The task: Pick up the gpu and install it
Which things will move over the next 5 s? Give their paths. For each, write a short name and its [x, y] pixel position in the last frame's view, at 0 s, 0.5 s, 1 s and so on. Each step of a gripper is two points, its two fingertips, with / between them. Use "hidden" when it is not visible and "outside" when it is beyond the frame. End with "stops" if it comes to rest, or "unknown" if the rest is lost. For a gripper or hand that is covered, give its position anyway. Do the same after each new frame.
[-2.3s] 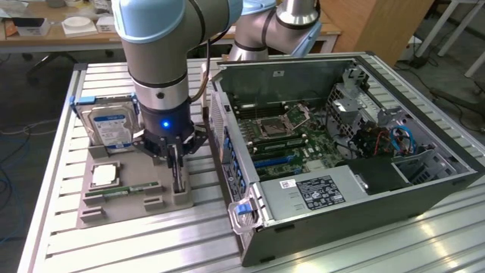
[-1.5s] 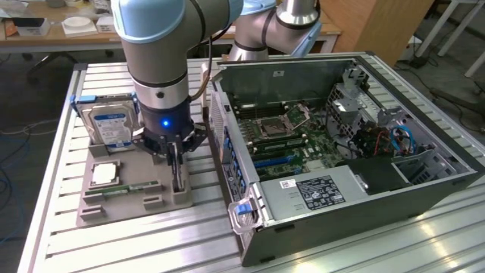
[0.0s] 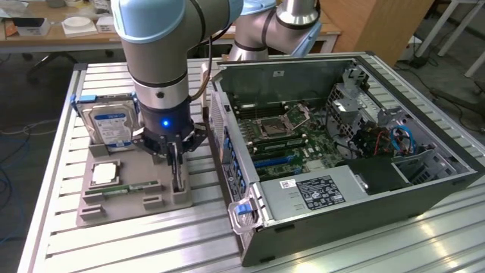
graphics card: [177, 168] [177, 167] [176, 167] [176, 166] [175, 164] [175, 162] [175, 161] [174, 159] [174, 157] [173, 155] [173, 153]
gripper: [180, 163]/[172, 164] [180, 162]/[172, 163] [180, 162]/[172, 163] [180, 161]/[172, 162] [180, 160]/[171, 161] [179, 158]/[171, 159] [179, 156]/[171, 157] [179, 154]/[170, 155] [179, 152]/[170, 153] [178, 150]/[170, 151] [178, 148]/[169, 149]

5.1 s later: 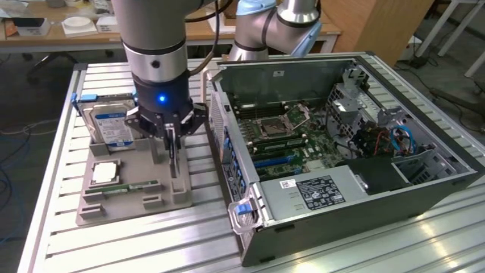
graphics card: [173, 152] [172, 150] [172, 147] [171, 144] [171, 141] [171, 138] [170, 134] [169, 130] [169, 126] [168, 122] [168, 117]
gripper: [178, 147]/[169, 148] [178, 145]/[169, 146] [177, 142]/[168, 143] [177, 139]/[168, 140] [177, 136]/[167, 137] [176, 133]/[167, 134] [176, 130]/[167, 131] [175, 126]/[166, 127] [175, 122]/[165, 122] [174, 118]/[165, 118] [174, 113]/[164, 114]

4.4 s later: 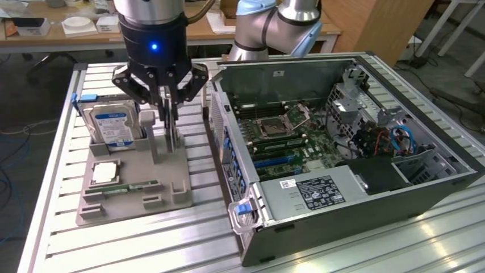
graphics card: [168, 123] [168, 118] [167, 114] [167, 111] [166, 108] [166, 105] [166, 103] [166, 101] [168, 99] [172, 98] [175, 96]
gripper: [174, 119]/[165, 119] [174, 114]/[164, 115] [173, 109]/[163, 110] [173, 106]/[163, 106] [173, 104]/[162, 104] [172, 102]/[162, 103] [172, 100]/[161, 100] [171, 98]/[161, 99] [171, 96]/[161, 97] [176, 95]/[165, 96] [181, 95]/[170, 96]

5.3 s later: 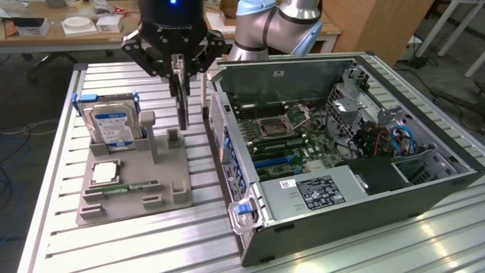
graphics card: [181, 96] [191, 94] [196, 92] [199, 89] [207, 89] [214, 88] [222, 87] [229, 86] [235, 86] [241, 85] [244, 84]
gripper: [187, 94]/[176, 95] [196, 93]/[186, 94] [201, 92]/[191, 93] [203, 89]/[193, 89] [211, 87]/[201, 88] [219, 87]/[209, 87] [226, 86]/[217, 87] [233, 85]/[223, 86] [238, 85]/[229, 85] [245, 84]/[236, 85] [247, 84]/[238, 84]

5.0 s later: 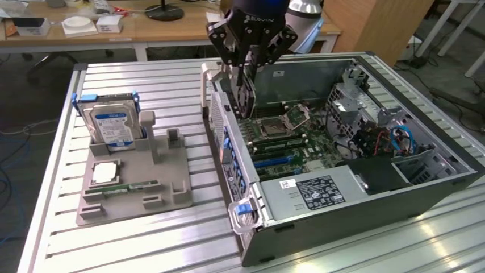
graphics card: [244, 84] [248, 84] [253, 83] [259, 82] [263, 81] [267, 81] [274, 81] [281, 80] [287, 79] [293, 79] [298, 78]
gripper: [247, 84]/[238, 84] [252, 84]/[243, 84] [259, 83]/[250, 84] [264, 83]/[255, 83] [268, 82]/[259, 83] [272, 82]/[264, 82] [279, 81]/[271, 82] [286, 81]/[278, 81] [293, 80]/[284, 81] [299, 79]/[291, 80] [305, 79]/[297, 79]

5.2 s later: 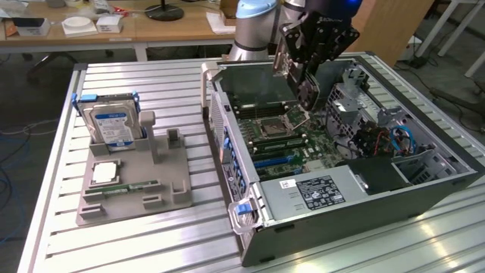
graphics card: [300, 77] [305, 77] [309, 76] [310, 76] [310, 76] [310, 76] [309, 76] [308, 76] [306, 77] stops
gripper: [307, 79]/[299, 79] [312, 78]/[304, 79] stops

